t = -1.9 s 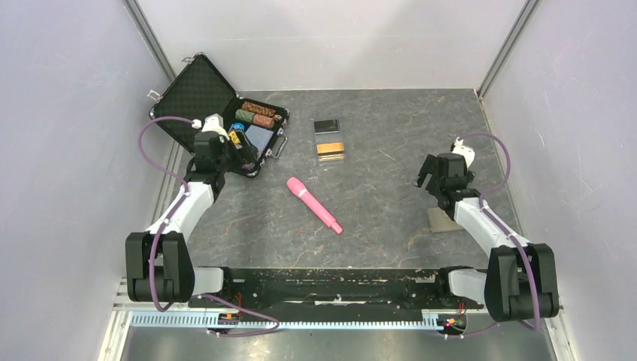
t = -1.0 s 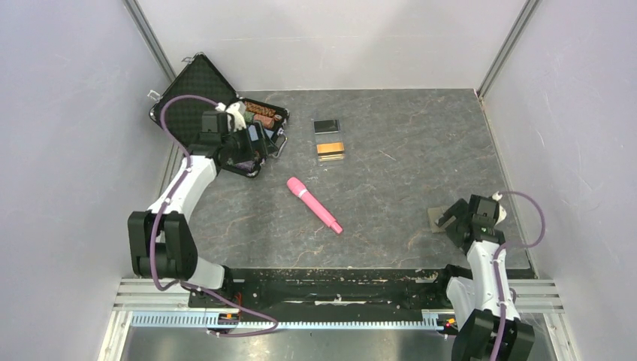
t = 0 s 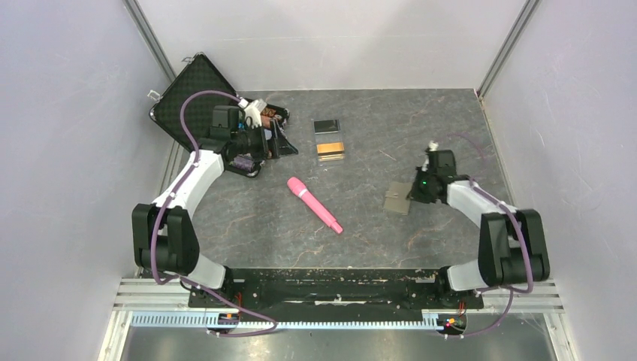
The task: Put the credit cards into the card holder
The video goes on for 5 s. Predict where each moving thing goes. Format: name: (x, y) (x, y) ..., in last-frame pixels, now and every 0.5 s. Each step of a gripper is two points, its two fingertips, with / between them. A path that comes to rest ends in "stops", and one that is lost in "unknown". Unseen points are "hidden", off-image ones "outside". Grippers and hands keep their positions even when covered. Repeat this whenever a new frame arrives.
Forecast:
taupe card holder with blue sleeves: (398, 197) (378, 196) (361, 195) (351, 195) (345, 194) (340, 192) stops
pink microphone: (315, 204) (315, 204) (315, 204) (315, 204) (315, 204) (315, 204) (315, 204) (306, 211) (296, 222) (288, 233) (281, 245)
robot's left gripper: (281, 155)/(297, 152) (309, 180)/(324, 178) (310, 179)/(325, 177) (317, 183)/(333, 180) (325, 188)/(341, 186) (326, 193)/(336, 194) (320, 193)/(324, 193) (318, 184)/(333, 184) (332, 191)/(345, 192) (331, 193)/(334, 194) (320, 194)/(320, 194)
robot's right gripper: (409, 197)/(409, 197) (376, 192)/(384, 193) (372, 197)/(372, 197) (363, 192)/(363, 192) (349, 188)/(349, 188) stops

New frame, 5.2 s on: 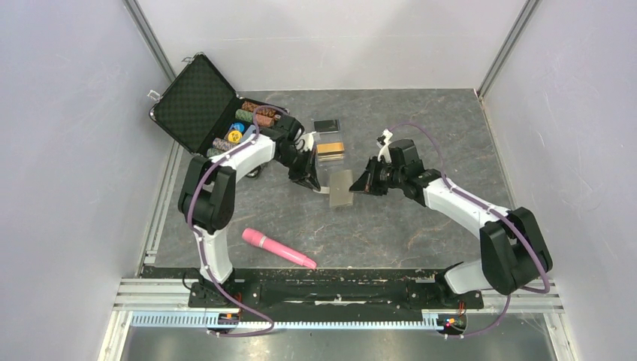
taupe card holder with blue sleeves: (340, 188) (335, 188) (339, 187) (340, 185) (339, 184) (337, 182) (335, 180) (334, 177) (332, 175) (345, 189) (358, 216)
pink microphone: (279, 248) (274, 260) (272, 269) stops
robot's left gripper: (319, 189)/(319, 189) (325, 161)/(325, 161) (332, 161)/(332, 161) (338, 168)/(338, 168) (337, 168)/(337, 168) (336, 166)/(336, 166) (333, 163)/(333, 163) (333, 157)/(333, 157) (321, 167)/(321, 167) (332, 180)/(332, 180) (343, 197)/(343, 197)
robot's right gripper: (351, 189)/(352, 189) (358, 161)/(377, 164) (345, 142)/(357, 134) (338, 157)/(336, 149) (339, 164)/(341, 154) (344, 172)/(348, 166) (351, 151)/(361, 143) (362, 141)/(374, 135) (364, 140)/(376, 133) (362, 152)/(376, 141) (352, 172)/(358, 158)

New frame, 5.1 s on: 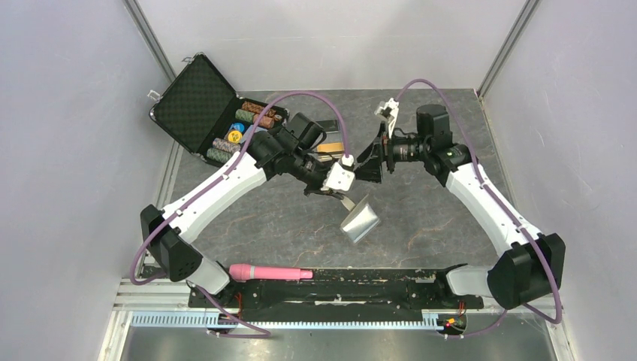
taupe card holder with blue sleeves: (359, 218) (353, 209) (350, 209) (345, 205) (350, 191) (356, 177) (351, 175) stops
robot's left gripper: (343, 196)/(343, 196) (339, 188)/(339, 188) (341, 182)/(341, 182) (344, 173)/(344, 174) (331, 145)/(342, 173) (314, 148)/(331, 157) (320, 167)/(329, 160) (331, 177)/(338, 172) (328, 179)/(336, 177) (332, 175)/(341, 174) (335, 177)/(341, 177)
robot's right gripper: (350, 175)/(356, 160) (348, 199)/(350, 184) (345, 209)/(349, 194) (349, 190)/(349, 190) (353, 180)/(353, 180) (361, 164)/(361, 164) (357, 163)/(357, 163) stops

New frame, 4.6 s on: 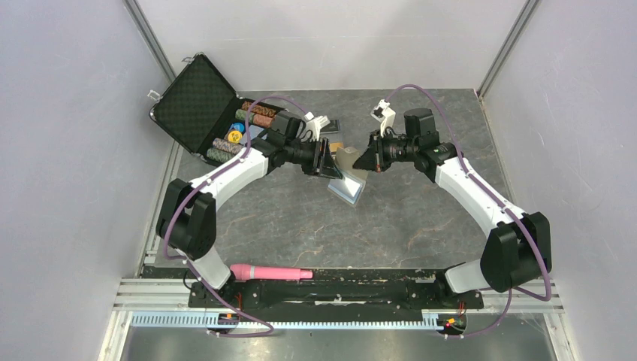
robot's left gripper: (336, 176)/(341, 176) (332, 176)/(340, 177) (334, 177)/(340, 177) (335, 177)/(339, 177) (336, 178)/(342, 179) (340, 172)/(348, 171) (344, 167)/(352, 166) (344, 170)/(349, 170) (339, 170)/(343, 179) (337, 167)/(346, 181) (335, 161)/(346, 178)

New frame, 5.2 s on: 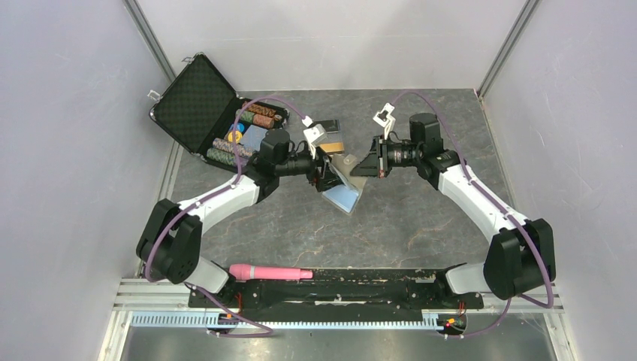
taupe card holder with blue sleeves: (344, 184) (341, 198) (336, 203) (332, 206) (344, 202) (369, 200) (379, 213) stops
gold credit card stack: (330, 151) (330, 151) (330, 151) (330, 151) (330, 151) (330, 151) (330, 151) (330, 151) (330, 151) (328, 152) (322, 175)
black credit card stack: (326, 127) (326, 127) (326, 127) (326, 127) (326, 127) (326, 127) (326, 127) (326, 127) (326, 127) (326, 128) (328, 148)
robot's left gripper: (337, 164)/(346, 180) (346, 174)/(346, 174) (342, 181)/(342, 181) (340, 187)/(340, 187) (332, 162)/(343, 177) (315, 153)/(333, 156) (299, 162)/(320, 158) (292, 163)/(315, 157) (306, 158)/(320, 155) (316, 160)/(317, 160) (306, 181)/(310, 182)
robot's right gripper: (351, 173)/(351, 173) (352, 178)/(352, 178) (353, 177)/(363, 170) (339, 199)/(343, 194) (346, 191)/(346, 191) (378, 201)/(378, 201) (383, 212)/(390, 218) (390, 205)/(411, 214) (390, 200)/(413, 205) (387, 197)/(409, 200) (365, 192)/(386, 191)

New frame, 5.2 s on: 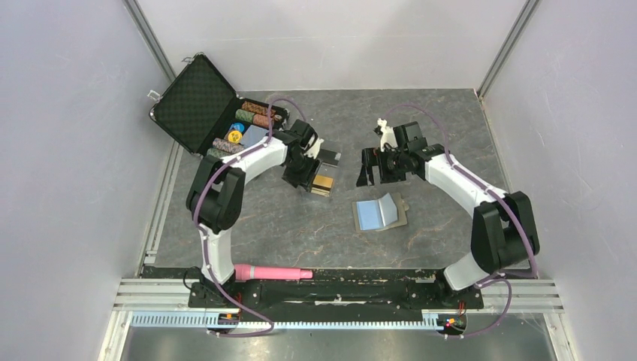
gold credit card stack: (320, 184) (318, 186) (317, 188) hidden hidden (286, 200) (285, 200) (285, 200) (284, 199) (284, 196) (283, 202)
black credit card stack: (328, 157) (325, 160) (325, 161) (322, 160) (323, 178) (324, 192) stops
robot's left gripper: (297, 186)/(310, 191) (284, 165)/(308, 174) (281, 174)/(305, 180) (280, 177)/(305, 181) (280, 180)/(305, 182) (290, 187)/(309, 186) (291, 188)/(312, 185) (294, 185)/(314, 183) (302, 197)/(317, 195) (313, 194)/(320, 193) (316, 198)/(316, 198)
robot's right gripper: (358, 184)/(379, 181) (336, 149)/(355, 145) (318, 149)/(333, 143) (330, 150)/(330, 150) (339, 171)/(340, 170) (329, 196)/(335, 196) (319, 176)/(340, 173) (327, 171)/(349, 167) (329, 186)/(347, 184) (330, 189)/(335, 189) (331, 193)/(333, 193)

